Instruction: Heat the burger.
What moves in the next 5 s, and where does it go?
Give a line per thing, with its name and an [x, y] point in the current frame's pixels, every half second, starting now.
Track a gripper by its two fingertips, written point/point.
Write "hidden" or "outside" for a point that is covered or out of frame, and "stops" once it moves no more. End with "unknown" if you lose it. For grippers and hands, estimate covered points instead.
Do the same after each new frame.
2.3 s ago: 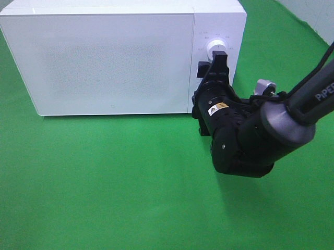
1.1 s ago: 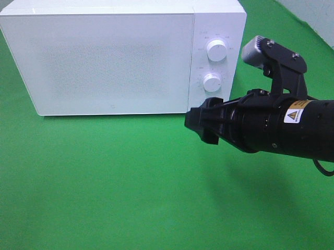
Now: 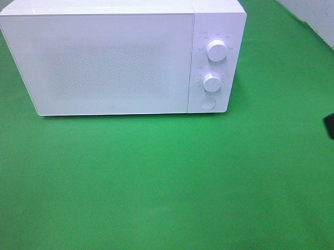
black robot gripper: [325, 122]/[333, 112] outside outside outside outside outside [331, 83]/[325, 60] [293, 96]/[292, 72] [230, 116]/[236, 92] [190, 119]/[199, 97] [199, 113]/[205, 102]

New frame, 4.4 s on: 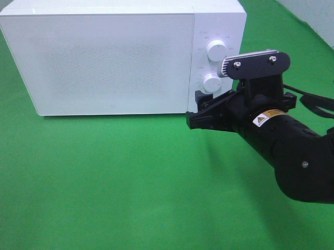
white microwave door: [103, 64] [103, 64] [103, 64] [103, 64] [103, 64] [103, 64] [103, 64] [103, 64] [103, 64] [99, 73] [91, 89]
black robot gripper: [188, 120]/[198, 96] [197, 114]/[204, 101] [206, 109]/[210, 106] [213, 106]/[214, 110] [213, 110]/[214, 115] [211, 110]/[212, 114] [207, 104]/[208, 108] [209, 102]/[209, 106] [208, 101]/[208, 105] stops

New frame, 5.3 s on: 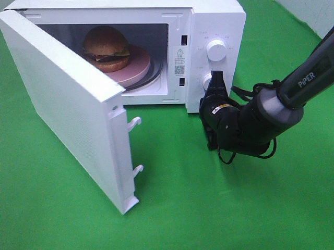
white microwave door: [72, 106] [43, 121] [39, 124] stops
black robot gripper: [205, 101]/[206, 105] [204, 100]/[205, 105] [199, 101]/[200, 106] [199, 113]/[204, 116] [198, 125]/[208, 127] [200, 132]/[214, 133] [216, 122]/[226, 118] [214, 104]/[232, 100] [193, 103]/[209, 97] [173, 101]/[186, 94] [156, 101]/[166, 90]

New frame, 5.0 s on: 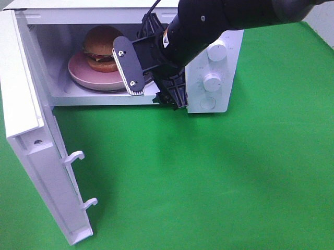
pink plate: [110, 67] [110, 67] [110, 67] [110, 67] [110, 67] [115, 67] [127, 65] [124, 72] [110, 79] [94, 84] [99, 87]
burger: [106, 49] [106, 49] [106, 49] [106, 49] [107, 49] [116, 49] [128, 47] [123, 52] [106, 59] [89, 63] [93, 67]
black robot gripper: [155, 101]/[164, 90] [141, 100]/[148, 86] [132, 99]/[139, 82] [130, 98]/[135, 80] [128, 98]/[132, 80] [123, 93]/[128, 82] [131, 90]/[134, 81] [135, 94]/[138, 86] [130, 100]/[132, 93] [118, 105]/[121, 98] [125, 110]/[128, 103]

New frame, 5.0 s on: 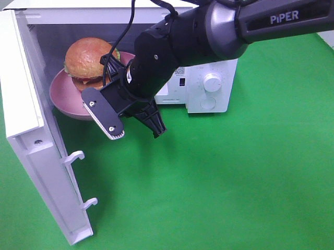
pink plate: [98, 86] [114, 98] [129, 108] [154, 120] [186, 123] [217, 127] [277, 132] [333, 115] hidden hidden hidden
burger: [92, 66] [108, 77] [123, 85] [148, 94] [180, 94] [212, 92] [272, 97] [333, 83] hidden hidden hidden
black robot gripper: [124, 109]/[126, 102] [143, 121]/[145, 114] [159, 132]/[161, 125] [187, 147]/[188, 139] [219, 158]/[218, 149] [252, 177]/[244, 166] [304, 186]/[297, 172] outside outside [313, 203]/[331, 195] [315, 202]/[328, 193]

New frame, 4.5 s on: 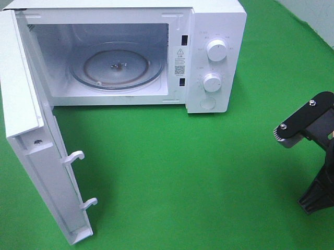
black robot gripper: [313, 203]/[331, 195] [315, 202]/[328, 193] [316, 201]/[325, 190] [297, 194]/[322, 185] [295, 186]/[317, 187] outside outside outside outside outside outside

